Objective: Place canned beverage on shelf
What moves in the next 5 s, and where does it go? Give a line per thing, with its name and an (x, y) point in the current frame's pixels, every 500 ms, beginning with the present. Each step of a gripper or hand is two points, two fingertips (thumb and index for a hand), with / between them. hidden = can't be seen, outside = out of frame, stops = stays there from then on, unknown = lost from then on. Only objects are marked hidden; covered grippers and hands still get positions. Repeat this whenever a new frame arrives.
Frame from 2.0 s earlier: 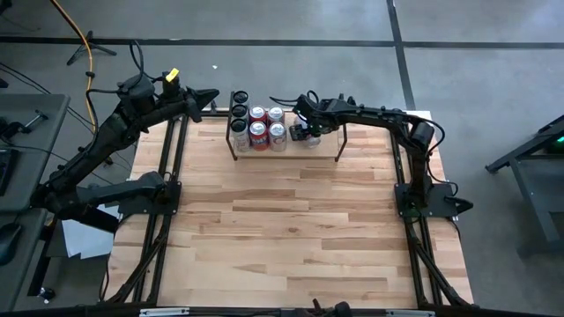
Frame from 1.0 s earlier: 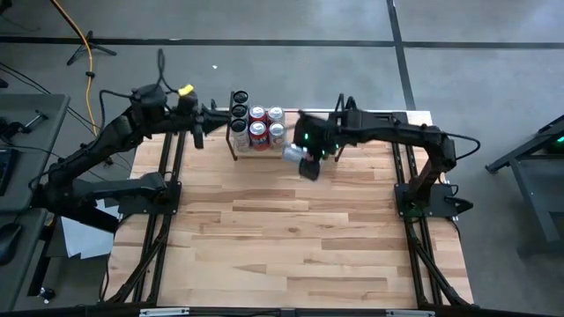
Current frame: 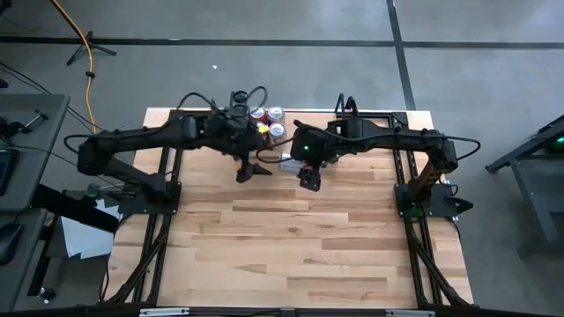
silver Diet Coke can: (296, 163) (290, 163) (287, 163) (285, 164) (268, 146) (255, 133) (247, 119) (248, 109) (257, 111) (271, 117) (287, 122)
robot's left gripper: (272, 151)/(270, 171) (283, 154)/(282, 174) (285, 157)/(283, 176) (284, 158)/(282, 174) (262, 140)/(263, 156) (247, 128)/(249, 144) (243, 116)/(243, 131) (246, 106)/(246, 122) (258, 108)/(256, 124) (239, 104)/(243, 122) (215, 101)/(221, 117)
robot's right gripper: (299, 175)/(302, 158) (294, 175)/(297, 157) (288, 175)/(291, 157) (287, 175)/(290, 156) (294, 159)/(300, 139) (296, 167)/(301, 148) (264, 150)/(270, 131) (258, 116)/(261, 98) (258, 112)/(260, 98) (275, 108)/(279, 93) (284, 134)/(291, 119)

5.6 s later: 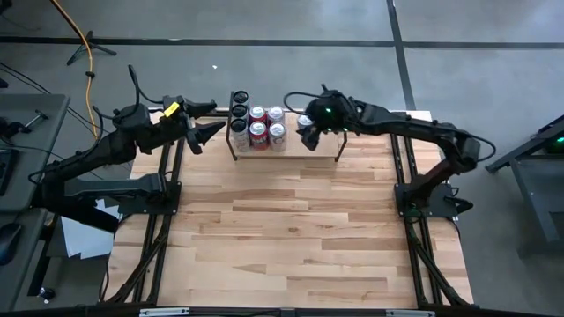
robot's right gripper: (295, 130)/(303, 117) (295, 131)/(305, 119) (293, 129)/(304, 118) (292, 133)/(303, 123) (292, 133)/(303, 123) (290, 137)/(303, 125) (293, 135)/(306, 122) (297, 124)/(312, 117) (299, 127)/(318, 127) (290, 126)/(311, 128) (291, 131)/(311, 134)

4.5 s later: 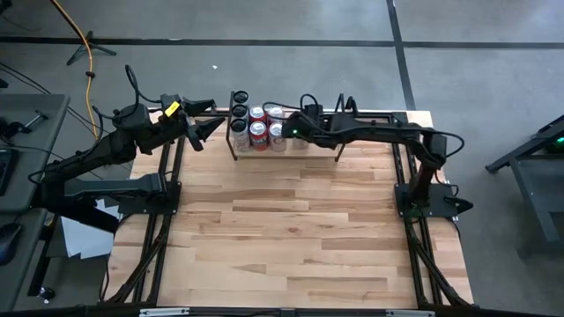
robot's right gripper: (290, 126)/(311, 128) (291, 131)/(311, 134) (293, 131)/(312, 133) (296, 133)/(310, 128) (291, 128)/(301, 119) (288, 133)/(295, 123) (291, 138)/(300, 124) (298, 130)/(309, 117) (296, 141)/(297, 139) (293, 141)/(293, 141) (291, 133)/(291, 133)

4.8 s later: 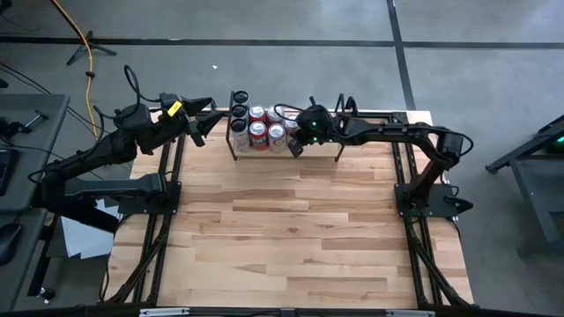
silver Diet Coke can: (293, 129) (293, 124) (293, 119) (293, 116) (293, 114) (293, 114) (290, 112) (286, 111) (282, 109) (277, 107) (277, 107)
robot's right gripper: (290, 135)/(290, 135) (294, 128)/(294, 128) (296, 119)/(296, 119) (297, 114)/(297, 114) (295, 110)/(295, 110) (305, 112)/(305, 112) (303, 111)/(303, 111) (296, 110)/(296, 110) (291, 110)/(291, 110) (289, 105)/(289, 105) (288, 85)/(288, 85)

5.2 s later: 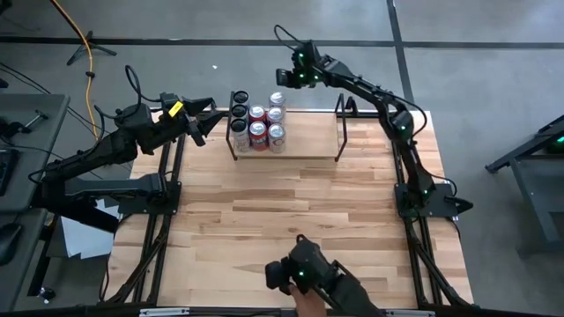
human hand: (291, 286)/(308, 281) (285, 295)/(303, 290) (300, 299)/(316, 295) (320, 305)/(334, 301) outside outside outside outside outside outside outside
robot's left gripper: (213, 100)/(222, 111) (213, 100)/(222, 111) (215, 102)/(223, 113) (217, 105)/(224, 119) (222, 116)/(223, 129) (219, 125)/(216, 139) (226, 132)/(224, 147) (227, 130)/(227, 143) (222, 161)/(222, 161) (209, 166)/(209, 166) (214, 171)/(214, 171)
robot's right gripper: (281, 84)/(281, 84) (276, 94)/(276, 94) (278, 89)/(278, 89) (299, 82)/(299, 82) (307, 97)/(307, 97) (311, 123)/(311, 123) (339, 137)/(339, 137) (356, 142)/(356, 142) (351, 148)/(351, 148) (349, 149)/(349, 149) (355, 154)/(355, 154)

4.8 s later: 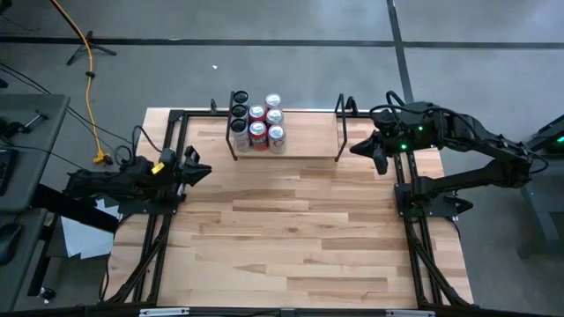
robot's right gripper: (349, 149)/(349, 149) (376, 155)/(377, 155) (369, 161)/(369, 161) (353, 179)/(353, 179) stops

